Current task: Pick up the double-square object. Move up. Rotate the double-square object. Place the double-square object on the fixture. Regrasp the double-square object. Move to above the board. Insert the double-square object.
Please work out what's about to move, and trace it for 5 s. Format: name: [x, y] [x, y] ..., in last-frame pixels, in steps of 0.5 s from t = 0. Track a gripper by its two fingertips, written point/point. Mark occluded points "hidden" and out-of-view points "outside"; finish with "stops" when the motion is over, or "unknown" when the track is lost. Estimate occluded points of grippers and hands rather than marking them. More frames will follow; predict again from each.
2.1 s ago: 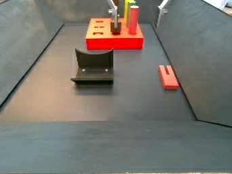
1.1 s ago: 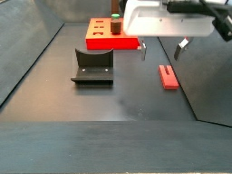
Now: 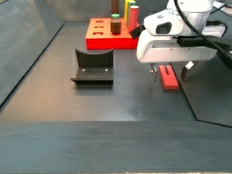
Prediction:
red slotted double-square block: [169, 77] [165, 76] [160, 75] [162, 75] [164, 75] [164, 73] [164, 67] [159, 57] [151, 52] [155, 53] [159, 55]
gripper: [155, 80]/[181, 78] [143, 84]/[168, 82] [140, 81]/[165, 84] [154, 80]/[170, 83] [156, 81]/[168, 83] [155, 79]/[166, 81] [156, 72]/[168, 75] [150, 63]/[163, 65] [142, 57]/[155, 60] [143, 56]/[154, 61] [145, 55]/[153, 62]

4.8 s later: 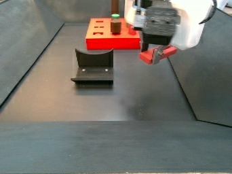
red slotted double-square block: [158, 54] [160, 56] [161, 58] [162, 60] [161, 62] [159, 63] [155, 63] [152, 72] [150, 82] [148, 88] [148, 90]
gripper: [144, 56]/[153, 62] [146, 55]/[151, 62] [148, 55]/[149, 62] [150, 56]/[147, 62] [152, 56]/[144, 61] [154, 57]/[143, 60] [155, 58]/[142, 59] [154, 65]/[142, 65] [152, 77]/[140, 77] [157, 82]/[132, 82] [159, 71]/[132, 71]

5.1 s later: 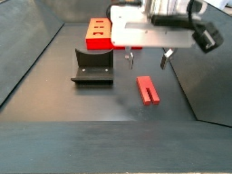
gripper: [160, 68]/[132, 68] [164, 53]/[134, 54] [161, 54]/[137, 61] [157, 53]/[141, 64] [152, 52]/[146, 65] [147, 51]/[152, 66] [142, 51]/[158, 66] [138, 52]/[162, 64] [136, 54]/[164, 62] [134, 56]/[165, 59] [135, 60]/[164, 61]

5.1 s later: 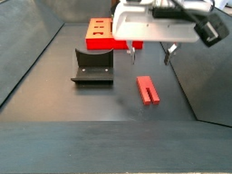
red slotted double-square block: [148, 90] [148, 90] [148, 90] [149, 83] [151, 72] [154, 59] [157, 40] [154, 28] [141, 24] [128, 21] [114, 23]
gripper: [134, 63]/[163, 64] [133, 74]/[160, 75] [132, 82]/[158, 83] [140, 77]/[152, 78] [141, 67]/[153, 68] [142, 52]/[156, 53] [146, 33]/[161, 34] [140, 22]/[156, 22] [127, 18]/[143, 17] [116, 16]/[132, 15] [105, 17]/[119, 17]

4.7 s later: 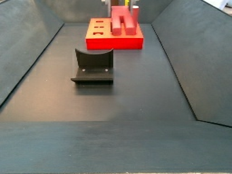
red slotted double-square block: [123, 20] [108, 25] [99, 24] [95, 33] [94, 45] [94, 56] [94, 62] stops
gripper: [111, 16]/[127, 15] [100, 17]/[114, 18] [92, 15]/[106, 16] [88, 23]/[101, 23] [88, 45]/[100, 45] [87, 53]/[99, 53] [79, 51]/[106, 51] [75, 31]/[105, 31] [74, 13]/[104, 13] [76, 5]/[106, 3] [76, 7]/[106, 4]

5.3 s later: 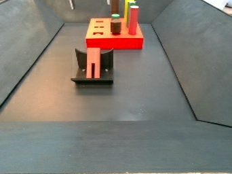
red slotted double-square block: [94, 62] [94, 62] [94, 62] [94, 62] [94, 62] [94, 62] [94, 62] [94, 61] [96, 49] [98, 27] [100, 5]
gripper: [76, 8]/[106, 4] [76, 7]/[107, 4] [75, 5]/[108, 4] [75, 5]/[108, 3] [80, 29]/[110, 27] [82, 49]/[110, 47] [82, 59]/[108, 57] [87, 59]/[103, 57] [90, 46]/[102, 45] [91, 25]/[104, 23] outside

